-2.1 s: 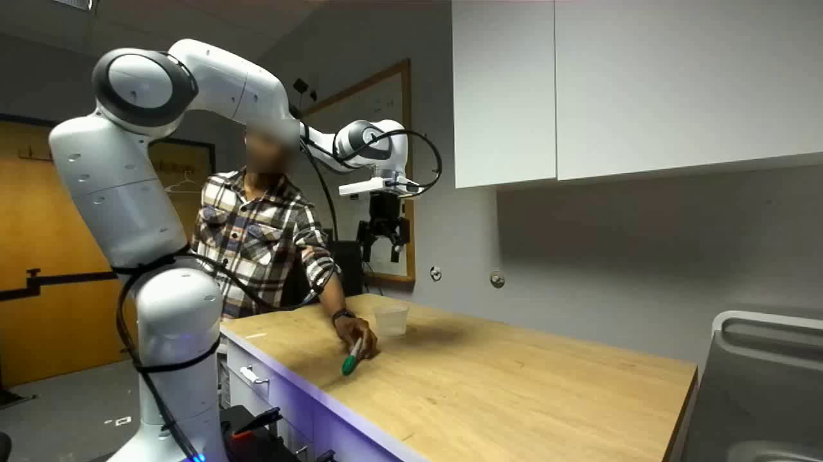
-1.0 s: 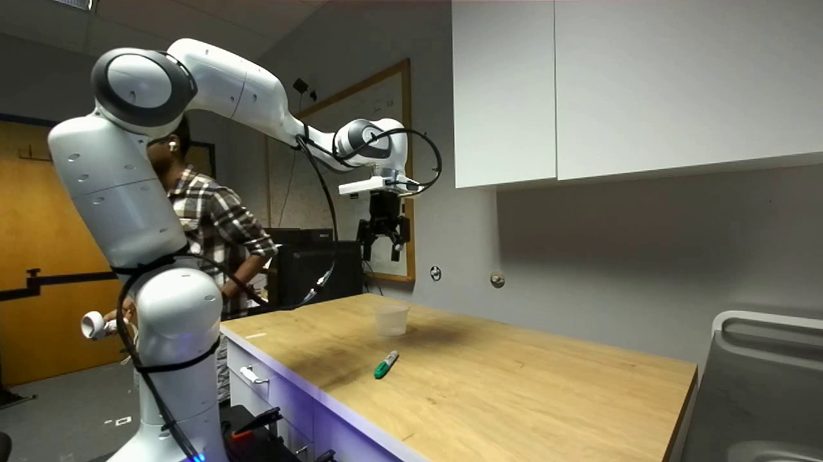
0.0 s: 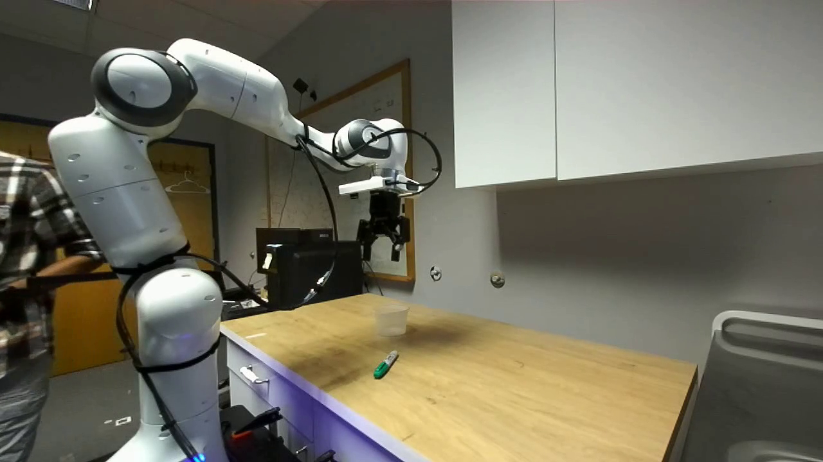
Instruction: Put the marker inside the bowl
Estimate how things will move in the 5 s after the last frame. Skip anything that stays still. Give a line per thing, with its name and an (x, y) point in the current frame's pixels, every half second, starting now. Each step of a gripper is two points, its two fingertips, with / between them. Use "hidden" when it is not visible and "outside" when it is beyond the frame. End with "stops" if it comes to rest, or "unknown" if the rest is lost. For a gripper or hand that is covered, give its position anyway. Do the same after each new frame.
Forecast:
gripper: (395, 260)/(368, 260) (395, 260)/(368, 260) (395, 260)/(368, 260) (395, 260)/(368, 260) (395, 260)/(368, 260) (395, 260)/(368, 260) (395, 260)/(368, 260) (395, 260)/(368, 260) (395, 261)/(368, 261) (399, 270)/(371, 269) (409, 290)/(378, 284)

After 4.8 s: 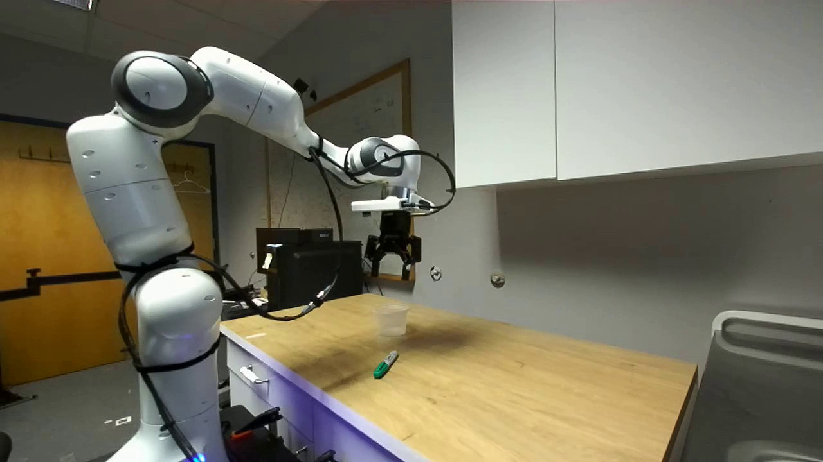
green-capped marker: (386, 364) (386, 364) (386, 364) (386, 364) (386, 364) (384, 364) (379, 363) (380, 358) (387, 339) (391, 305) (393, 271)
gripper: (406, 280)/(376, 277) (409, 306)/(378, 298) (405, 333)/(374, 321) (398, 351)/(368, 338) (395, 359)/(365, 345) (392, 364)/(365, 350) (383, 365)/(372, 360) (384, 361)/(378, 358) (391, 346)/(385, 344) (396, 301)/(391, 299) (398, 269)/(394, 267)

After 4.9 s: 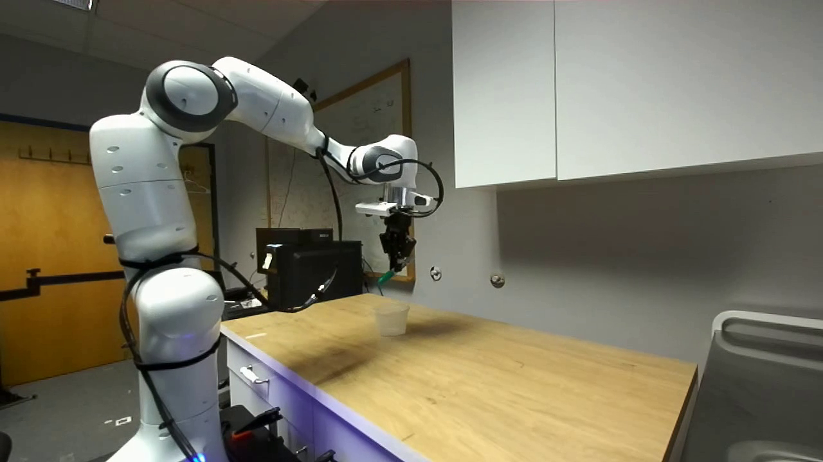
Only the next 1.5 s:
green-capped marker: (392, 271) (395, 276) (397, 289) (401, 295)
gripper: (398, 270)/(394, 269) (399, 273)/(396, 272) (401, 286)/(398, 285) (406, 293)/(402, 292)

